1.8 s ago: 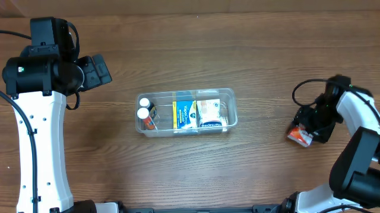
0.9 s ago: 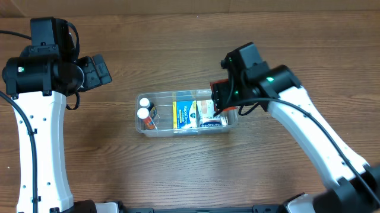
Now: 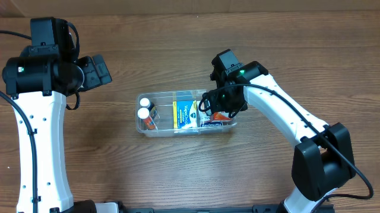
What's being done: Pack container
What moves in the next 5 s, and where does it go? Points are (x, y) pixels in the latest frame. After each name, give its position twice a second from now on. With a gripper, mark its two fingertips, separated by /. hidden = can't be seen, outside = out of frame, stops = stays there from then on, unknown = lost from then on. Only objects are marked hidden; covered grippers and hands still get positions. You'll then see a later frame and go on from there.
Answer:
robot's left gripper: (70, 87)/(104, 73) (70, 87)/(104, 73) (70, 87)/(104, 73) (70, 87)/(104, 73) (70, 87)/(104, 73) (71, 85)/(105, 72) (76, 79)/(111, 69) (74, 105)/(110, 95) (80, 136)/(113, 123) stops
robot's right gripper: (206, 112)/(228, 108) (213, 110)/(222, 108) (215, 111)/(217, 111) (215, 118)/(217, 118) (216, 112)/(219, 111) (227, 58)/(249, 56) (258, 49)/(289, 53) (273, 77)/(306, 84) (272, 115)/(303, 121) (270, 116)/(300, 121) (273, 120)/(305, 121)

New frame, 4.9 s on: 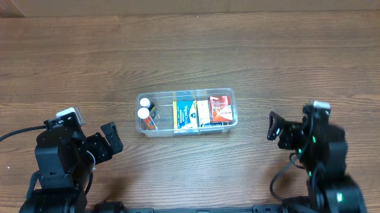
robot's left gripper: (80, 138)/(113, 125) (80, 138)/(114, 125) (80, 138)/(114, 125) (80, 138)/(114, 125) (80, 138)/(114, 125) (84, 149)/(115, 138) (77, 123)/(111, 117) (90, 127)/(124, 125) stops
robot's right gripper: (272, 115)/(303, 118) (268, 123)/(298, 119) (262, 124)/(294, 117) stops

